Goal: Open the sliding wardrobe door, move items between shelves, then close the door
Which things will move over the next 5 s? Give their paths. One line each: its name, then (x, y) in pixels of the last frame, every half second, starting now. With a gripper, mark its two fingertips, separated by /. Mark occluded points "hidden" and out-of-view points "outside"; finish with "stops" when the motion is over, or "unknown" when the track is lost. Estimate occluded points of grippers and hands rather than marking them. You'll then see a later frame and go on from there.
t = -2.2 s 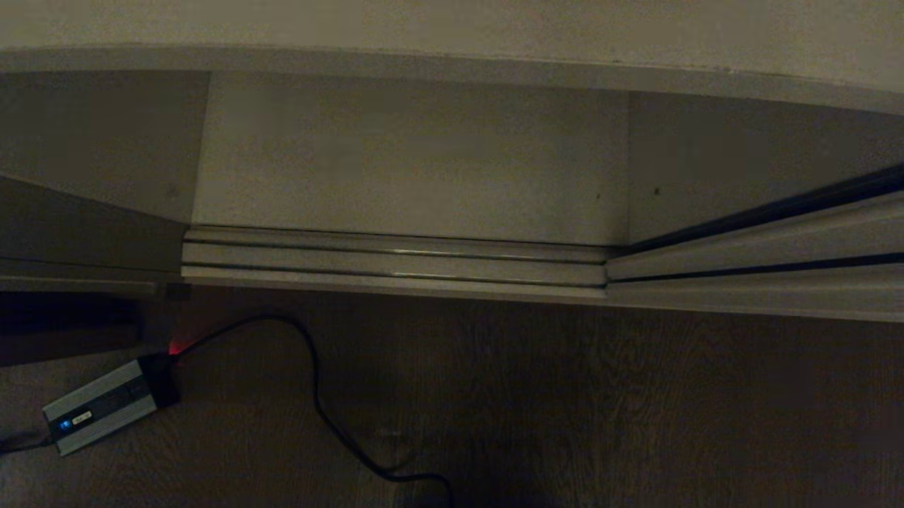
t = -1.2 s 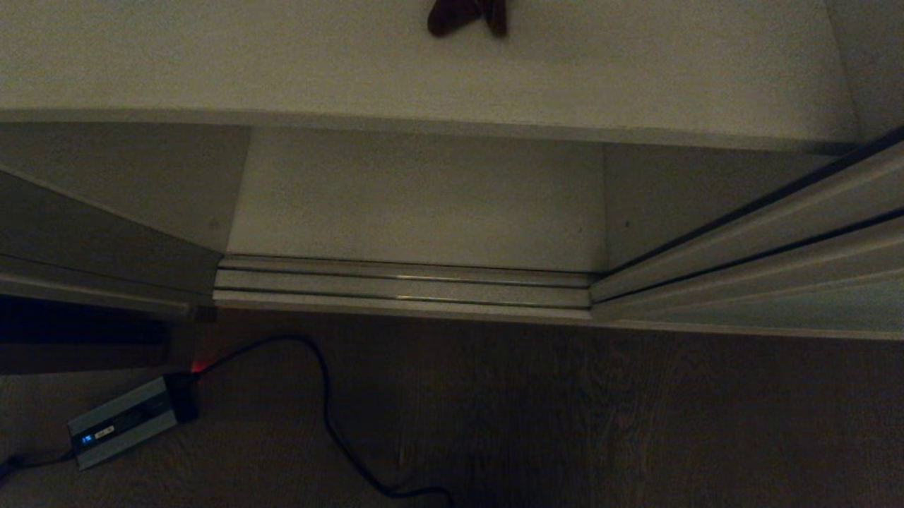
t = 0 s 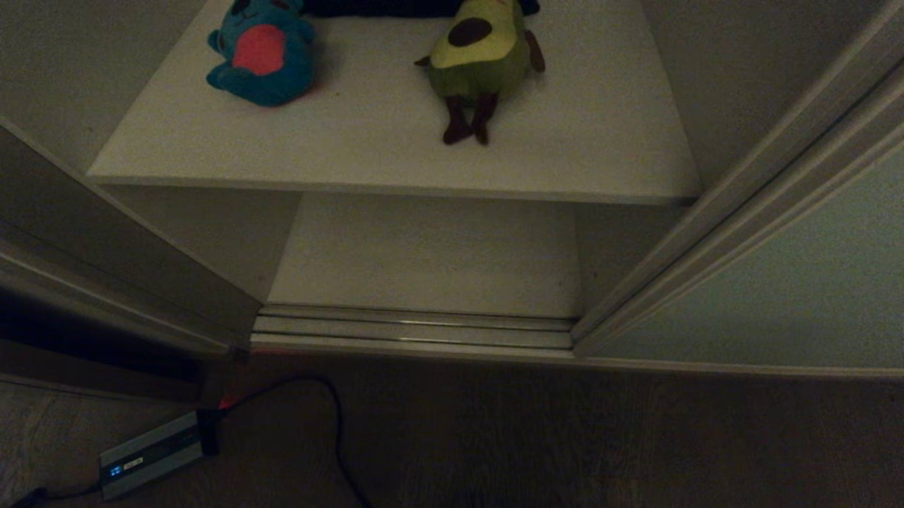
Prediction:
pale green sliding wardrobe door: (791, 268) (787, 260) (784, 251) (781, 246) stops

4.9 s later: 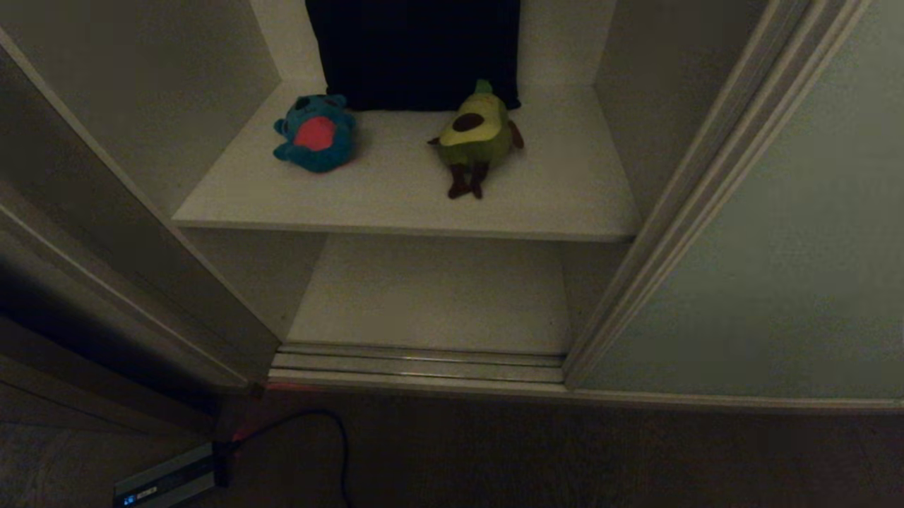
robot's right gripper: outside outside outside outside (888, 71)/(888, 73) (857, 43)/(858, 45) (840, 49)/(841, 51) (795, 25)/(796, 27) outside outside (846, 22)/(846, 24)

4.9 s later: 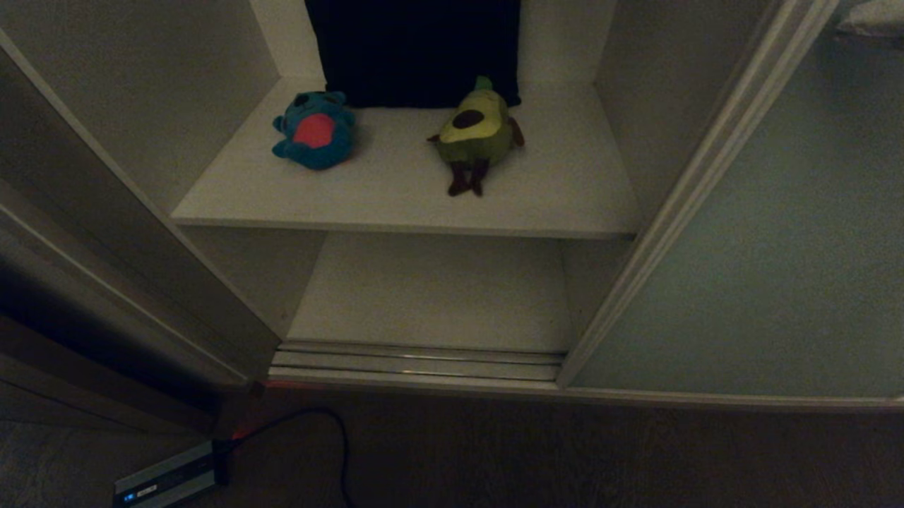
pale green sliding wardrobe door: (771, 237) (769, 235) (754, 226) (710, 205) (643, 189) (583, 177) (536, 169) (505, 166) (474, 164) (452, 162) (442, 161)
robot's right gripper: (851, 23)/(852, 25) (825, 31)/(825, 33) (754, 40)/(755, 41) (617, 10)/(619, 12) outside outside outside outside outside outside outside

